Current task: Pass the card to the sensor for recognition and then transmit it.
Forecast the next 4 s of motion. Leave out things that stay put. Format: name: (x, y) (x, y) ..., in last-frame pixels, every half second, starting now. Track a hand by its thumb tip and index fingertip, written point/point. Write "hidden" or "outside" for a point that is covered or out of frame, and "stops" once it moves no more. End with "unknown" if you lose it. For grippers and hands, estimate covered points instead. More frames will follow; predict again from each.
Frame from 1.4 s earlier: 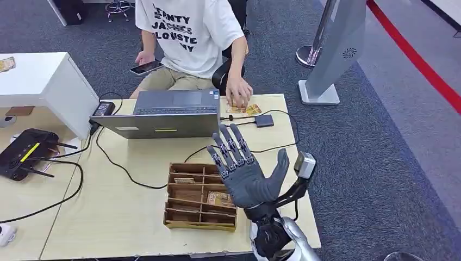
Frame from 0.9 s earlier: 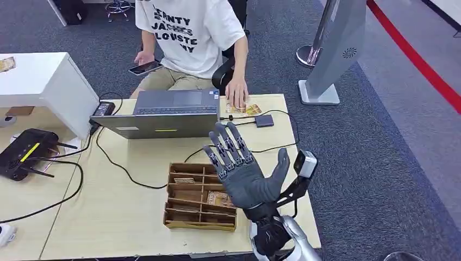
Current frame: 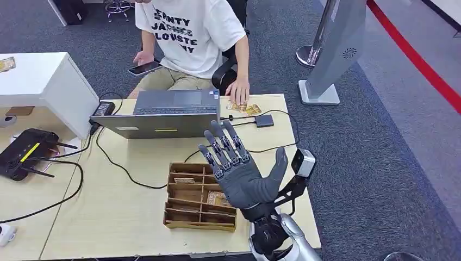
human hand on the left: (133, 62)/(143, 71) (135, 62)/(145, 71) (135, 62)/(145, 71) (135, 63)/(145, 71) (135, 63)/(145, 71) (135, 63)/(144, 71) (134, 63)/(144, 72) (134, 63)/(144, 72) (143, 64)/(142, 71)
human hand on the right: (226, 94)/(233, 103) (232, 97)/(234, 102) (218, 93)/(220, 99) (204, 88)/(206, 95) (192, 84)/(195, 93) (190, 85)/(194, 96) stops

